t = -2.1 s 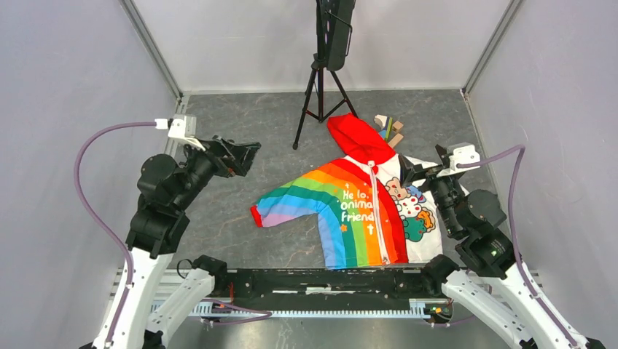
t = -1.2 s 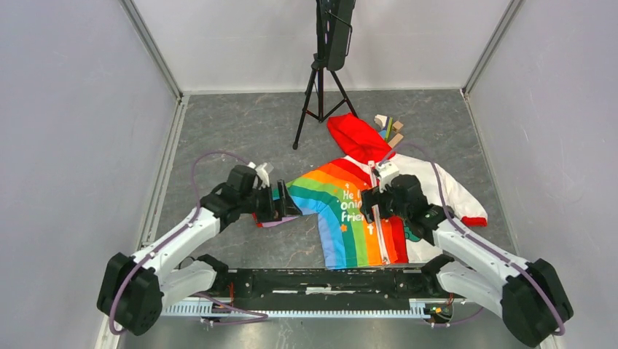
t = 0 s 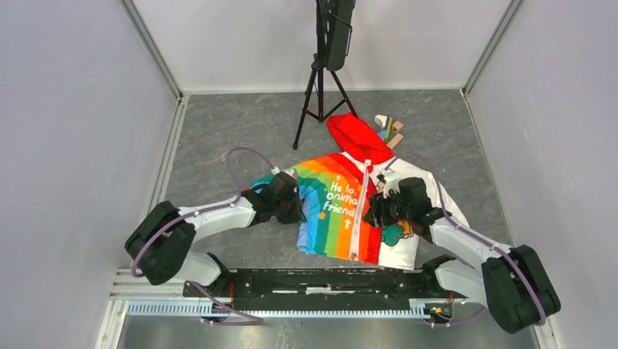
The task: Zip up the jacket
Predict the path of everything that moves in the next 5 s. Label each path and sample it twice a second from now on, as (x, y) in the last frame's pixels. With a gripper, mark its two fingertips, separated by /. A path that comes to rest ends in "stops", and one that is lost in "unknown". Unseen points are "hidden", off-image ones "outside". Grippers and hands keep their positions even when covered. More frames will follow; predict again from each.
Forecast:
rainbow and white jacket with red hood: (357, 198) (353, 197) (353, 197) (353, 197) (353, 197) (353, 197) (353, 197) (351, 197) (345, 197) stops
robot's left gripper: (305, 219)/(305, 219) (287, 214)/(300, 213) (307, 214)/(324, 215) (313, 225)/(328, 227) (309, 227)/(324, 230) (308, 227)/(323, 229) (310, 229)/(325, 231) (326, 227)/(338, 228) (333, 215)/(343, 221) (345, 218)/(353, 222) (346, 237)/(351, 242)
robot's right gripper: (364, 218)/(376, 213) (363, 219)/(379, 209) (349, 234)/(365, 230) (355, 242)/(362, 242) (352, 239)/(360, 239) (351, 239)/(358, 239) (356, 238)/(356, 238) (350, 238)/(350, 238) (344, 221)/(344, 221) (344, 218)/(344, 218) (349, 212)/(349, 212)

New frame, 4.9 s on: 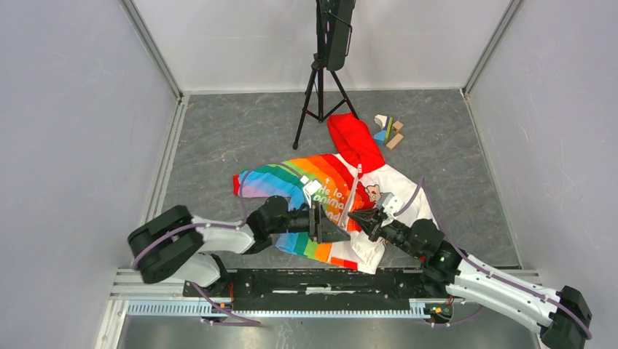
robot's left gripper: (346, 233)/(350, 237) (333, 230)/(343, 236) (335, 223)/(344, 228) (343, 226)/(348, 230) (339, 217)/(346, 222) (347, 223)/(348, 223) (348, 226)/(348, 226) (344, 226)/(344, 226) stops
robot's right gripper: (348, 213)/(348, 213) (349, 212)/(349, 212) (347, 215)/(347, 215) (347, 215)/(347, 215) (346, 216)/(346, 216) (347, 214)/(347, 214) (348, 213)/(356, 206) (348, 231)/(359, 219) (346, 238)/(352, 227) (343, 233)/(346, 227) (341, 233)/(343, 228)

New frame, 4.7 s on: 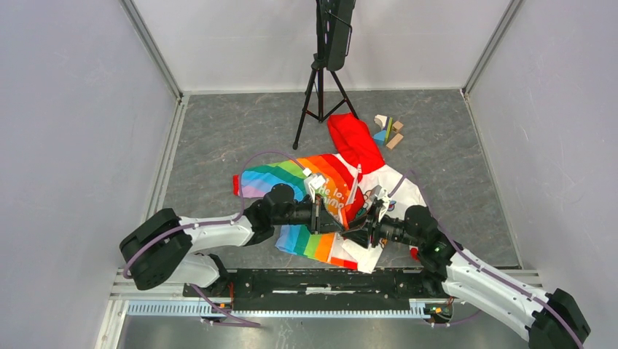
robot's left gripper: (344, 228)/(344, 228) (344, 228)/(344, 228) (343, 228)/(343, 228) (344, 228)/(344, 228) (345, 227)/(345, 227) (340, 224)/(346, 229) (324, 226)/(337, 229) (318, 247)/(330, 251) stops
robot's right gripper: (342, 233)/(344, 226) (341, 233)/(343, 229) (342, 232)/(343, 230) (341, 234)/(344, 228) (341, 231)/(342, 229) (346, 229)/(346, 229) (354, 221)/(354, 221) (371, 203)/(371, 203) stops

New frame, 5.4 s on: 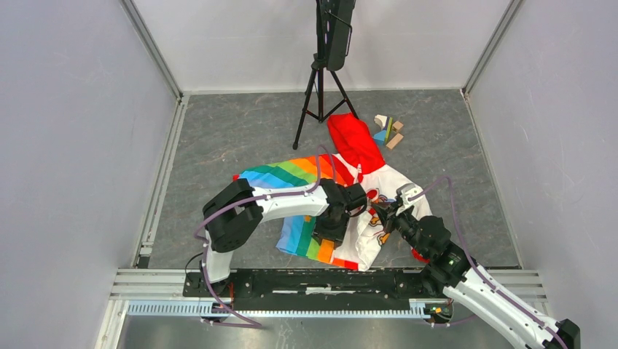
robot's left gripper: (322, 243)/(334, 247) (325, 245)/(335, 248) (323, 245)/(336, 249) (323, 246)/(336, 250) (323, 246)/(335, 249) (323, 246)/(331, 248) (322, 245)/(330, 247) (317, 243)/(327, 246) (314, 242)/(325, 245) (317, 242)/(322, 244) (318, 241)/(318, 241)

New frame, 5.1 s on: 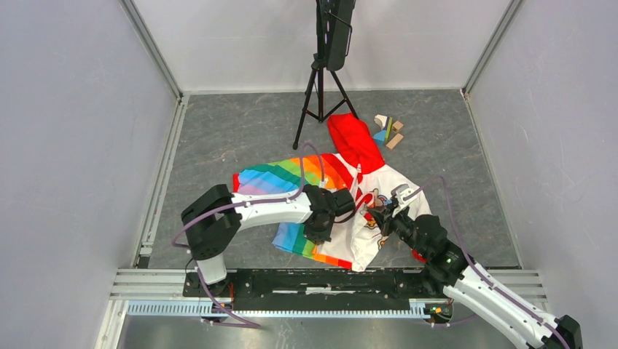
robot's left gripper: (318, 241)/(318, 241) (319, 231)/(319, 231) (329, 215)/(329, 215) (336, 216)/(336, 216) (336, 216)/(336, 216) (336, 216)/(336, 216) (337, 216)/(337, 216) (336, 217)/(336, 217) (335, 218)/(335, 218) (334, 222)/(334, 222) (334, 217)/(338, 223)
robot's right gripper: (368, 208)/(368, 208) (355, 226)/(355, 226) (346, 240)/(346, 240) (339, 234)/(339, 234) stops

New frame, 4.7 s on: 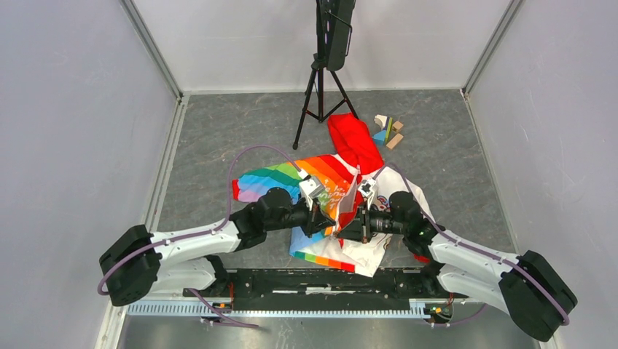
robot's left gripper: (335, 222)/(335, 222) (331, 219)/(338, 227) (332, 225)/(333, 226) (331, 229)/(331, 229) (333, 230)/(333, 230) (328, 226)/(332, 230) (329, 228)/(331, 231) (325, 221)/(329, 227) (329, 227)/(329, 227) (328, 231)/(328, 231) (328, 241)/(328, 241)
robot's right gripper: (337, 234)/(337, 234) (337, 234)/(337, 234) (337, 232)/(337, 232) (338, 233)/(338, 233) (338, 231)/(338, 231) (337, 232)/(337, 232) (336, 230)/(336, 230) (336, 231)/(336, 231) (336, 231)/(336, 231) (335, 234)/(335, 234) (339, 229)/(345, 223)

